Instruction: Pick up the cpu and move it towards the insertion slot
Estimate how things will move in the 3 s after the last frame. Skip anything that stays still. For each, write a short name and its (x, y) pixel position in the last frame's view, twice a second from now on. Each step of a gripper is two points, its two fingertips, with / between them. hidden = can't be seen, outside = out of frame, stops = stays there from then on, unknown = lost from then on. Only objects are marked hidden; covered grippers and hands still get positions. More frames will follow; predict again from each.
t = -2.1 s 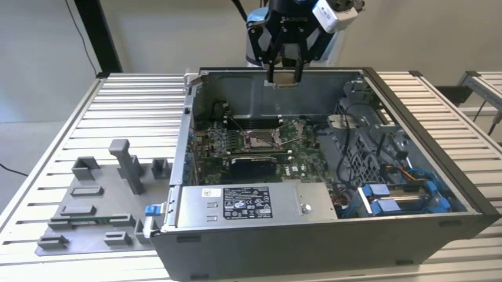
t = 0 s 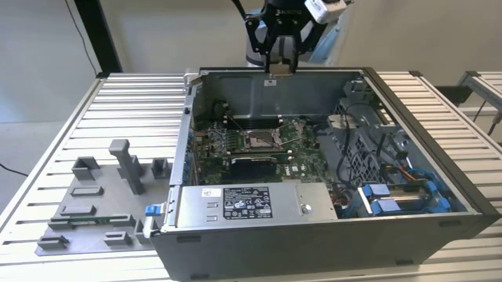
square metallic CPU: (280, 70) (278, 68) (275, 66) (273, 64) (270, 63) (267, 63) (266, 64)
black robot gripper: (267, 72)/(293, 72) (265, 70)/(290, 70) (263, 68)/(288, 68) (261, 66)/(286, 66) (258, 64)/(282, 64) (255, 64)/(280, 64) (253, 65)/(278, 65)

